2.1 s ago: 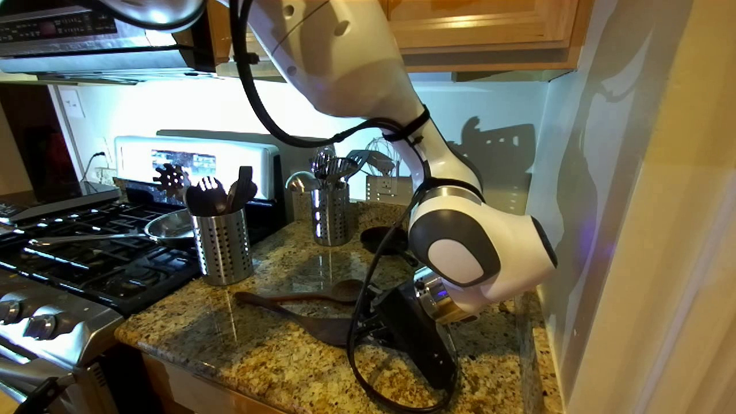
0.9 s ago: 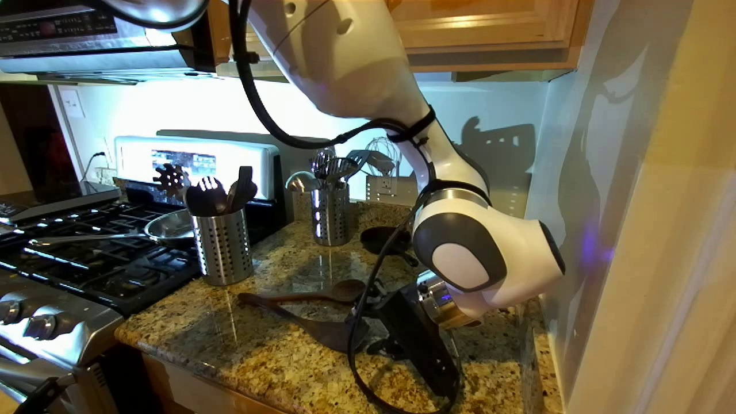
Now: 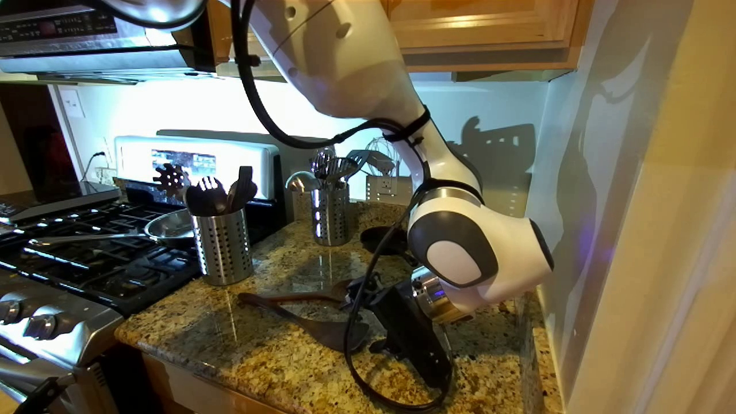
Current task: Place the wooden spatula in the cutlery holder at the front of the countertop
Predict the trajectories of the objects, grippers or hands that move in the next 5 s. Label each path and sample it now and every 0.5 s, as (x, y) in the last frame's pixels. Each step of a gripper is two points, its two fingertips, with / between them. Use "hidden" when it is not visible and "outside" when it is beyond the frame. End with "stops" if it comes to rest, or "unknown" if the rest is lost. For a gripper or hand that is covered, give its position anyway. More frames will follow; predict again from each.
dark spatula: (309, 323) (309, 323) (308, 323) (305, 323) (299, 322) (299, 310) (307, 285) (315, 259) (321, 235) (326, 211) (330, 198)
black robot gripper: (343, 301)/(370, 348) (340, 306)/(361, 347) (338, 320)/(347, 342) (336, 329)/(339, 338) (331, 331)/(333, 337) (332, 317)/(335, 323) (340, 286)/(342, 292) (347, 255)/(350, 262) (352, 221)/(355, 227) (355, 185)/(360, 190) (354, 163)/(361, 167)

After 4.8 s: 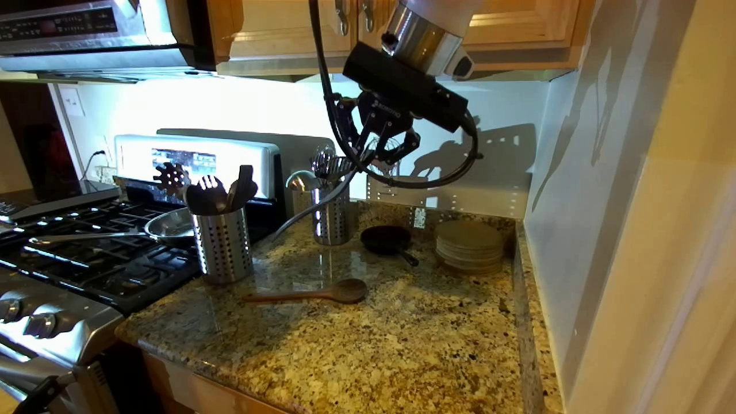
dark spatula: (329, 197) (333, 199) (332, 196) (325, 183) (320, 172) (317, 167) (303, 154) (275, 129) (252, 103) (236, 84) (225, 71)
black robot gripper: (357, 163)/(362, 168) (351, 163)/(358, 165) (343, 155)/(350, 156) (330, 135)/(337, 135) (320, 126)/(327, 125) (315, 121)/(322, 119) (299, 104)/(306, 103) (267, 73)/(275, 71) (239, 44)/(247, 41) (217, 23)/(225, 21) (204, 9)/(212, 7)

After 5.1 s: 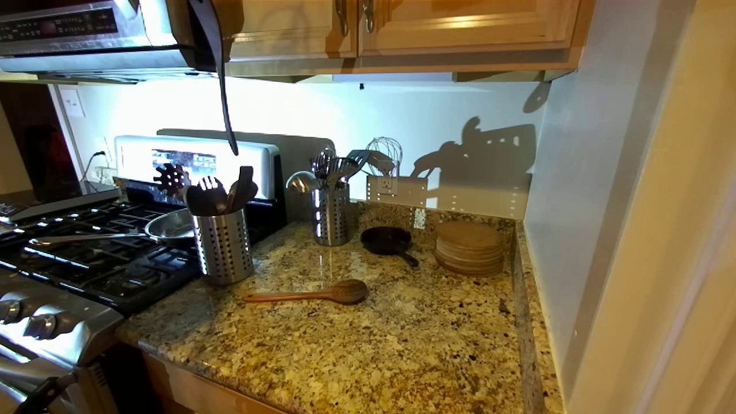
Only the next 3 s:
dark spatula: (222, 68) (212, 85) (210, 108) (219, 150) (230, 202) (233, 216) (233, 216)
black robot gripper: (201, 6)/(209, 3) (194, 24)/(202, 22) (194, 51)/(202, 48) (202, 78)/(210, 76) (212, 103)/(220, 100) (218, 116)/(225, 114) (206, 126)/(227, 119)

